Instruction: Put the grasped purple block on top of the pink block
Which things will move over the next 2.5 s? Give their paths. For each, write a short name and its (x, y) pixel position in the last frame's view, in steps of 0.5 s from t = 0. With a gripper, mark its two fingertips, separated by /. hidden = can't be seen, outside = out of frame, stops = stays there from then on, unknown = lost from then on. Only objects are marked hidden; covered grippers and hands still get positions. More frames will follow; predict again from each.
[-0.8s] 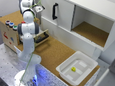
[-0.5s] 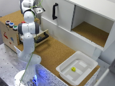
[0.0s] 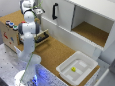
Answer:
gripper: (34, 18)/(29, 20) (32, 19)/(30, 19) (31, 17)/(29, 18) (27, 16)/(26, 17) (24, 16)/(22, 17) (24, 17)/(22, 18)

